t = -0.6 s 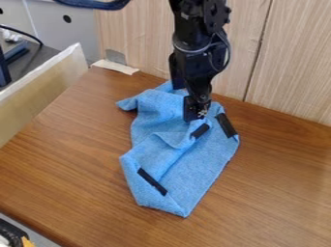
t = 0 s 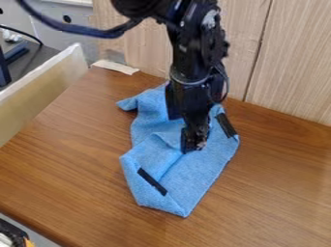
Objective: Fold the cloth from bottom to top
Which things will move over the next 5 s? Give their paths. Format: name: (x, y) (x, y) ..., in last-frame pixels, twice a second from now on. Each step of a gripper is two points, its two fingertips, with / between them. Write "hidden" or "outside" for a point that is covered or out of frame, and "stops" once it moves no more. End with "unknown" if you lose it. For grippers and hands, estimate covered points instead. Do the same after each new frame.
blue cloth: (178, 147) (178, 147) (177, 148) (177, 147) (176, 146) (178, 137) (179, 128) (179, 122) (179, 123) (179, 126) (179, 127)
black robot gripper: (175, 118)/(190, 151) (166, 149)/(179, 178) (157, 180)/(167, 206) (155, 197)/(160, 210) (156, 195)/(158, 199) (159, 158)/(162, 162) (169, 117)/(172, 121) (176, 89)/(179, 93) (171, 102)/(175, 106) (159, 99)/(174, 112) (154, 81)/(170, 101)

